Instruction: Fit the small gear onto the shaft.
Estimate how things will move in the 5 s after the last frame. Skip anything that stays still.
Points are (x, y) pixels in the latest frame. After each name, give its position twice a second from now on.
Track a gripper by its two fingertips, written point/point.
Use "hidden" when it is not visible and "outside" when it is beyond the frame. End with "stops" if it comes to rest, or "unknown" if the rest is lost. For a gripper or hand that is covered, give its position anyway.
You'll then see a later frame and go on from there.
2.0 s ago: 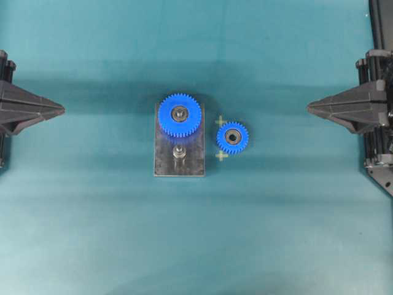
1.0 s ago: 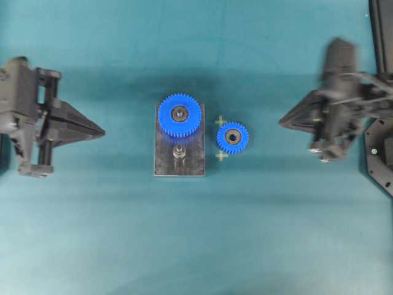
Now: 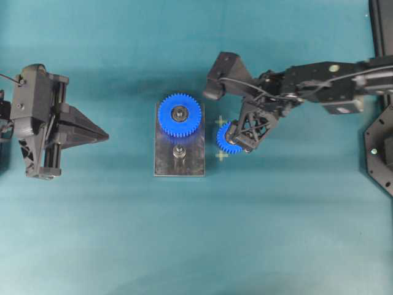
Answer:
small blue gear: (233, 137) (233, 137) (228, 138) (197, 145) (179, 149) stops
robot's right gripper: (235, 140)/(249, 111) (235, 141)/(248, 116) (235, 136)/(241, 124) (191, 141)/(197, 127) (183, 145)/(189, 131) (185, 145)/(191, 131) (184, 149)/(193, 128) (184, 135)/(184, 134) (172, 136)/(172, 136) (200, 131)/(200, 131) (188, 139)/(188, 139)

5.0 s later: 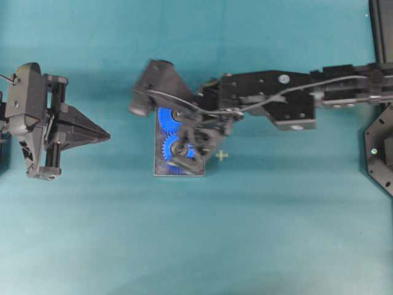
robot's left gripper: (109, 136)/(109, 138) (109, 136)/(109, 138) (109, 136)/(109, 138) (109, 136)/(109, 138) (109, 136)/(109, 138) (109, 136)/(109, 138) (109, 136)/(109, 137) (109, 136)/(109, 137) (104, 132)/(104, 133) (95, 130)/(95, 132) (95, 131)/(95, 132)
robot's right gripper: (188, 139)/(188, 139) (178, 136)/(178, 136) (204, 155)/(204, 155) (169, 133)/(169, 133) (191, 135)/(191, 135) (196, 147)/(196, 147) (174, 135)/(174, 135) (219, 150)/(219, 150) (222, 138)/(222, 138) (233, 136)/(233, 136) (242, 138)/(242, 138)

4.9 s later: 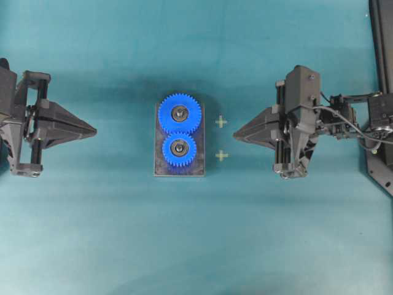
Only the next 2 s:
robot's right gripper: (242, 137)/(242, 137) (246, 143)/(246, 143) (247, 146)/(247, 146) stops

